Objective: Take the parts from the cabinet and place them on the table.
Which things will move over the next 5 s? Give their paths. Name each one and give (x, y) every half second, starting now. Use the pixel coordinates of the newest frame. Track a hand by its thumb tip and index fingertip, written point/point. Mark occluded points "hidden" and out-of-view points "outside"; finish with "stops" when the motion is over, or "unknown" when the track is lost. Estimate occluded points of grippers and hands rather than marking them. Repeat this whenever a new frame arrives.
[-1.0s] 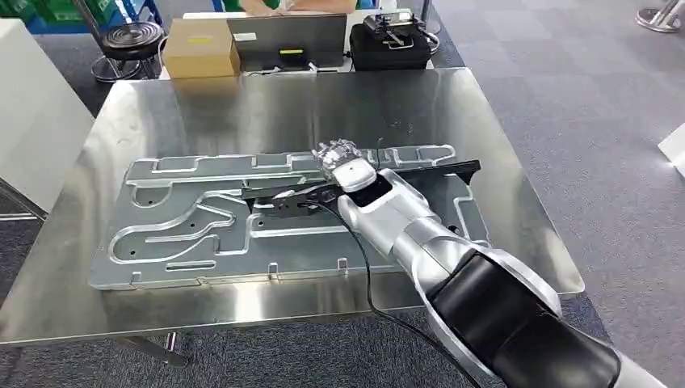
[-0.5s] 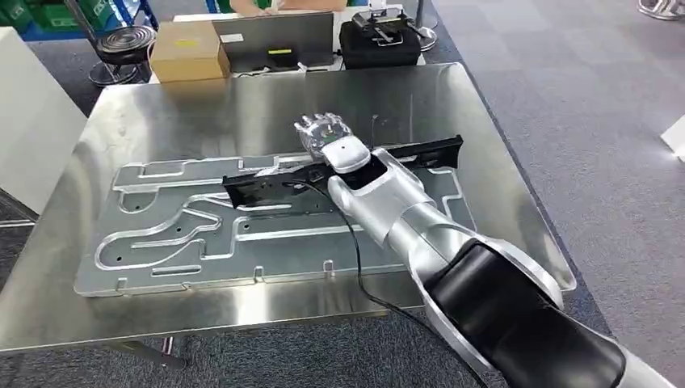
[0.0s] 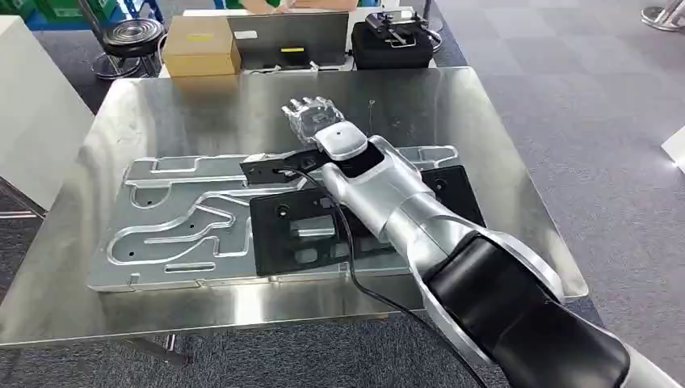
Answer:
black plastic license plate holder: (366, 221) (364, 220) (362, 219) (360, 207) (358, 185) (348, 159) (346, 132) (330, 104) (331, 87) (332, 70) (330, 55)
right robot hand: (305, 143)/(284, 108) (436, 204)/(450, 156) (567, 265)/(615, 205) (616, 326)/(680, 239) (597, 358)/(650, 276) (586, 386)/(614, 346) outside outside outside outside outside

